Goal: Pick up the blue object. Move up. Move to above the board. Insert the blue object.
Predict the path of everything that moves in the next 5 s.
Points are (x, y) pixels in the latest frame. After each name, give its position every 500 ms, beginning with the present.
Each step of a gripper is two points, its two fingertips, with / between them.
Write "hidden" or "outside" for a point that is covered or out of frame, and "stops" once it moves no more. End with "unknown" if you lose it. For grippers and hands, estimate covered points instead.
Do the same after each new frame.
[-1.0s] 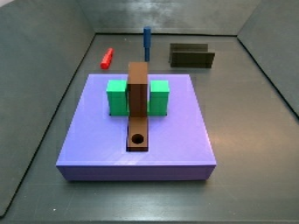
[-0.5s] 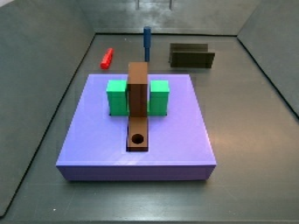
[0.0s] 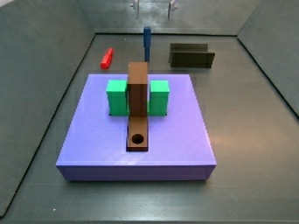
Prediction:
blue hexagonal peg: (147, 44) (147, 44) (147, 44) (147, 44) (147, 43) (147, 43) (146, 38) (146, 24) hidden hidden hidden
robot gripper: (137, 18)/(169, 19) (136, 27)/(165, 28) (139, 33)/(160, 34) (142, 39)/(154, 39) (142, 40)/(153, 40) (142, 39)/(152, 40) (141, 35)/(152, 35) (141, 21)/(151, 22) outside outside outside

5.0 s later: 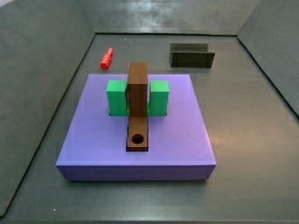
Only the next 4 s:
blue hexagonal peg: hidden (141, 0) (141, 28) (140, 63) (139, 94) (135, 110) (134, 116) (134, 123) (139, 122)
robot gripper: outside outside outside outside (127, 97)/(150, 95) (123, 112)/(145, 111) (123, 119)/(144, 119) (123, 128)/(144, 128) (128, 126)/(149, 126)

